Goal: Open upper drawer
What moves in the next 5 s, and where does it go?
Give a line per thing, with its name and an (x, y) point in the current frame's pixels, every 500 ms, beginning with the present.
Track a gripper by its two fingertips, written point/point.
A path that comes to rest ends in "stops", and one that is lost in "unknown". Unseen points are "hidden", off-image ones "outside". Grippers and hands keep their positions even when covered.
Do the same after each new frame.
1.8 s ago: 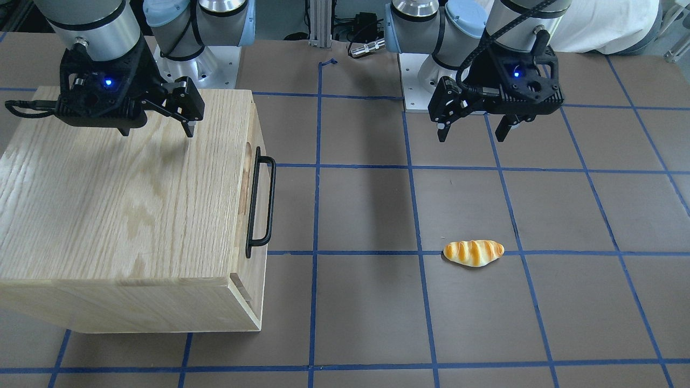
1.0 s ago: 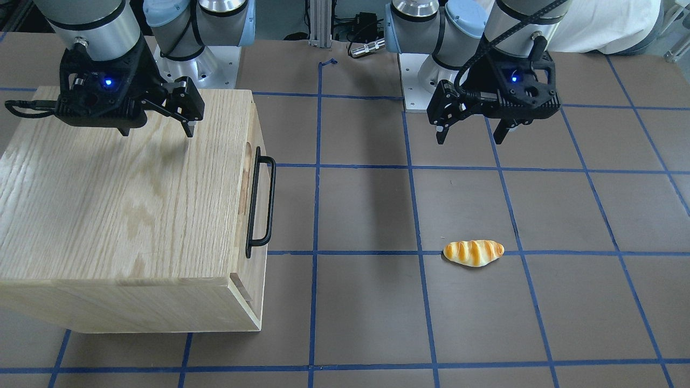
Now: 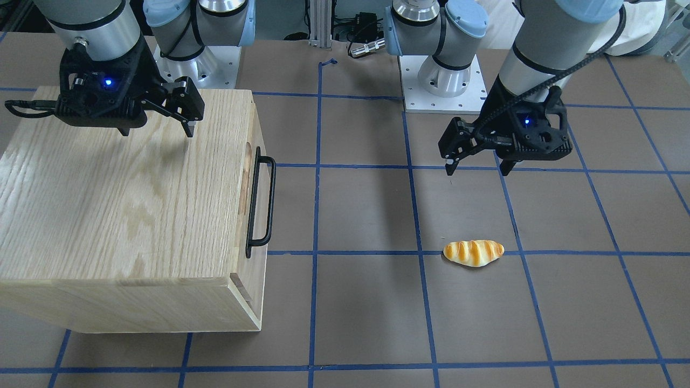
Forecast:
robot's left gripper: (501, 170)/(451, 170) (447, 181)/(402, 181) (381, 180)/(334, 181) (337, 183)/(289, 188) (313, 186)/(265, 192) (312, 188)/(265, 193) (313, 190)/(266, 194) (313, 193)/(266, 197) (316, 193)/(269, 197) (318, 193)/(271, 196) (322, 195)/(276, 196)

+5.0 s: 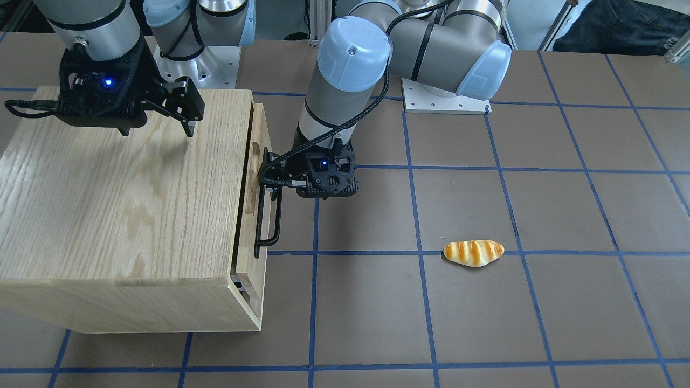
wooden upper drawer with black handle: (178, 205) (187, 205) (196, 205) (204, 205) (213, 205) (224, 205) (240, 205) (254, 205) (265, 205) (272, 205) (277, 205)
robot's left gripper: (323, 195)/(276, 196) (330, 197)/(284, 197) (341, 195)/(295, 196) (350, 197)/(305, 197) (356, 198)/(311, 199) (369, 198)/(324, 198) (385, 196)/(339, 197) (395, 194)/(350, 194) (409, 195)/(364, 195) (419, 196)/(373, 196) (421, 192)/(375, 191)

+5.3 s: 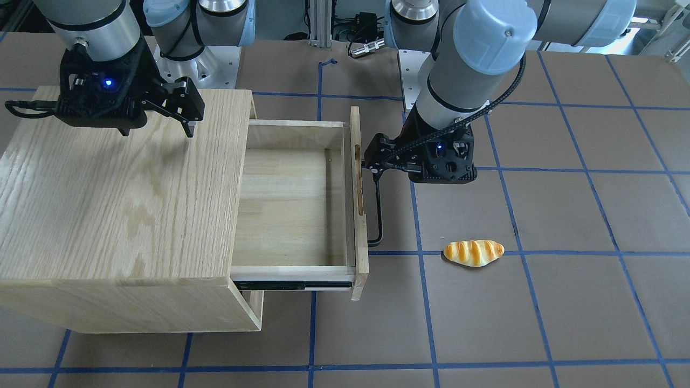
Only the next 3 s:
robot's left gripper: (424, 180)/(377, 179) (444, 142)/(395, 140) (501, 125)/(449, 124) (520, 139)/(467, 139) (513, 141)/(461, 140) (509, 140)/(458, 139) (507, 138)/(456, 136)

